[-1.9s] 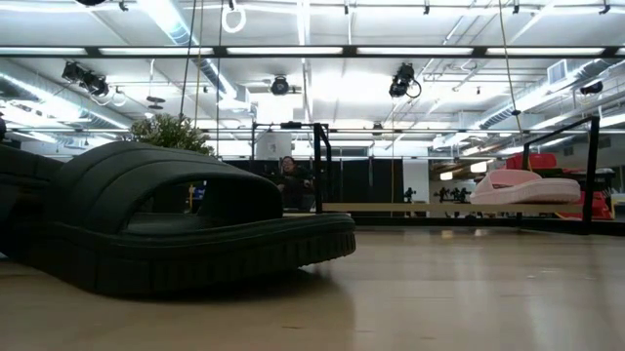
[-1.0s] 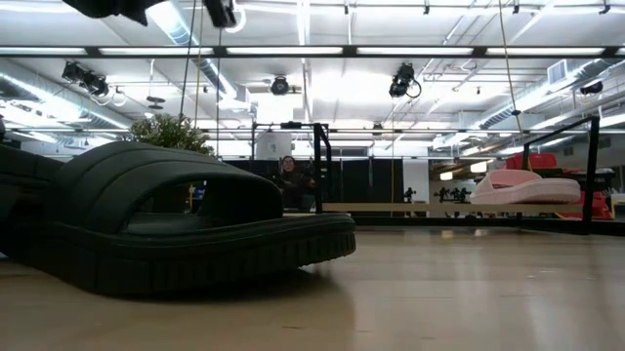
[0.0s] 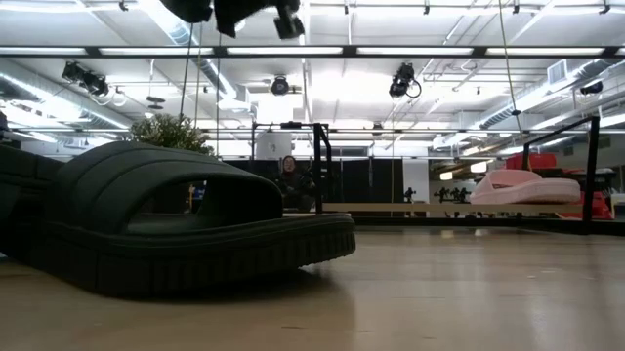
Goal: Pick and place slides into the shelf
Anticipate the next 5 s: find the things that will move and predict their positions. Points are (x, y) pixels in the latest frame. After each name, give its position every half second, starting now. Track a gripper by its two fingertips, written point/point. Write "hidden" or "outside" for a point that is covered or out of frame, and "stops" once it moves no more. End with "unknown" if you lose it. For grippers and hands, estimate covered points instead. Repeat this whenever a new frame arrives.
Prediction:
pink slide sandal: hidden (312, 8) (309, 6) (312, 4) (318, 6) (329, 11) (362, 40) (396, 69) (426, 99) (439, 133) (438, 150)
robot's left gripper: outside (313, 19)/(312, 13) (315, 16)/(313, 10) (320, 9)/(319, 3) (323, 19)/(321, 9) (316, 24)/(311, 7) (298, 49)/(293, 26) (300, 42)/(296, 22) outside outside outside
robot's right gripper: outside outside outside outside outside outside outside (437, 29)/(436, 28) (436, 56)/(436, 56) (458, 96)/(458, 95) (457, 115)/(456, 113)

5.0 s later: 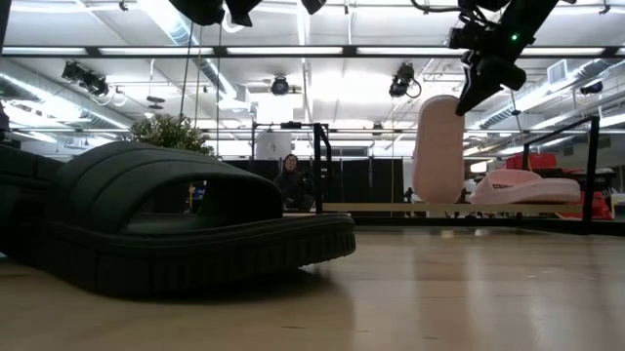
pink slide sandal: (438, 150) (442, 153) (450, 156) (457, 161) (463, 172) (470, 182) (472, 186) stops
robot's left gripper: outside outside outside outside outside outside outside outside (345, 10)/outside (356, 8)/outside outside
robot's right gripper: (457, 115)/(456, 113) (461, 119)/(460, 118) (465, 121)/(464, 120) (475, 127)/(474, 126) (502, 168)/(500, 167) (507, 171)/(501, 171) (514, 171)/(499, 171) (490, 124)/(486, 128) (500, 125)/(500, 125) (489, 178)/(489, 178) (486, 184)/(486, 184)

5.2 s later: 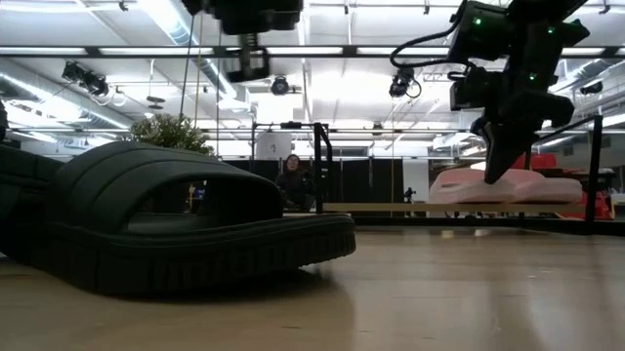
black slide sandal: (170, 223) (170, 223) (170, 223) (170, 223) (170, 223) (170, 223) (169, 223) (167, 223) (166, 223) (173, 220) (328, 146)
robot's left gripper: (267, 1)/(267, 0) (179, 43)/(179, 35) (183, 65)/(183, 57) (162, 81)/(163, 73) (102, 125)/(100, 120) (103, 131)/(101, 128) (120, 117)/(118, 114) (67, 89)/(64, 86) (80, 88)/(78, 86) (100, 94)/(99, 92) (128, 105)/(128, 104)
robot's right gripper: (488, 183)/(488, 183) (489, 183)/(489, 183) (496, 176)/(494, 178) (476, 146)/(473, 151) (493, 134)/(490, 140) (451, 117)/(458, 134) (362, 94)/(416, 178) (302, 170)/(372, 244) (286, 202)/(352, 267) (307, 244)/(315, 252) (463, 91)/(466, 96)

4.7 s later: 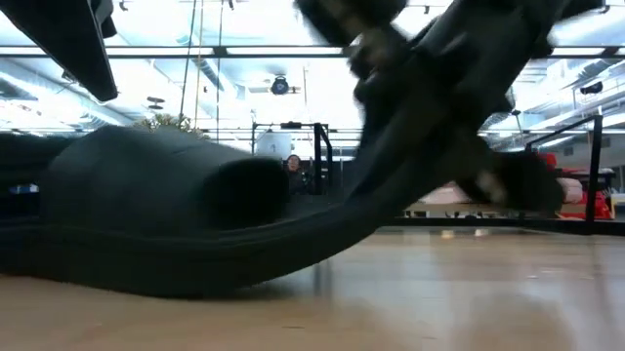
black slide sandal: (176, 218) (430, 98) (406, 59) (416, 127) (427, 140) (430, 143) (432, 144) (431, 151) (425, 161) (414, 159) (405, 160)
robot's left gripper: (109, 99)/(109, 98) (144, 111)/(143, 110) (209, 92)/(209, 90) (248, 76)/(249, 75) (264, 86)/(264, 85) (266, 105)/(267, 104) (269, 112)/(270, 111) (278, 108)/(278, 107) stops
robot's right gripper: (347, 210)/(355, 218) (513, 54)/(514, 58) (460, 20)/(459, 22) (435, 66)/(434, 66) (432, 87)/(430, 87) (428, 83)/(426, 83) (428, 84)/(426, 84) (430, 92)/(427, 92) (417, 115)/(414, 115) (407, 100)/(405, 99) (396, 124)/(394, 124)

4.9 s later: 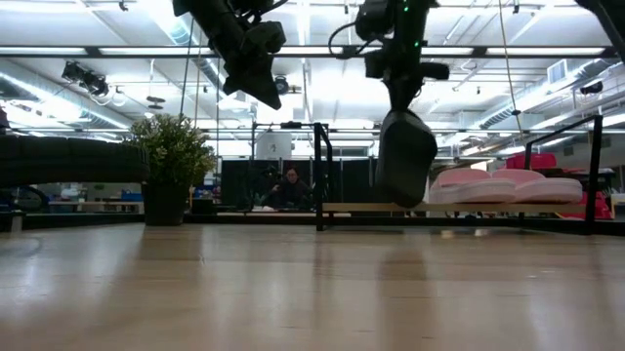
black slide sandal: (405, 158) (402, 170) (401, 177) (402, 178) (402, 177) (405, 178) (402, 184) stops
robot's left gripper: (279, 108)/(279, 107) (279, 108)/(279, 107) (278, 108)/(279, 107) (278, 108)/(279, 107) (279, 108)/(279, 107) (279, 108)/(279, 107) (279, 108)/(279, 107) (278, 108)/(279, 107) (279, 108)/(279, 107) (276, 109)/(276, 109) (254, 109)/(254, 109)
robot's right gripper: (399, 117)/(397, 117) (395, 148)/(393, 147) (388, 165)/(386, 165) (393, 164)/(391, 164) (391, 165)/(388, 164) (393, 169)/(388, 168) (391, 176)/(386, 175) (395, 176)/(388, 174) (369, 168)/(366, 167) (381, 158)/(381, 158) (398, 115)/(399, 115)

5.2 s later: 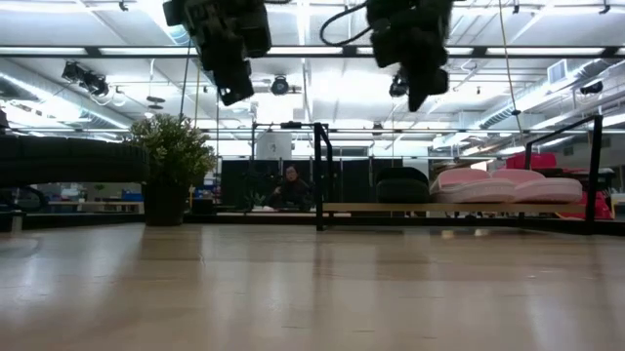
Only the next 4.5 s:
robot's left gripper: (250, 95)/(250, 95) (193, 65)/(192, 63) (163, 117)/(160, 115) (172, 120)/(164, 113) (160, 149)/(141, 129) (153, 171)/(140, 143) (162, 175)/(138, 126) (145, 177)/(112, 127) (152, 196)/(120, 152) (132, 185)/(106, 146)
robot's right gripper: (412, 110)/(412, 110) (454, 59)/(455, 66) (475, 72)/(474, 82) (498, 71)/(496, 83) (481, 55)/(480, 68) (469, 25)/(468, 39) (466, 16)/(465, 30) stops

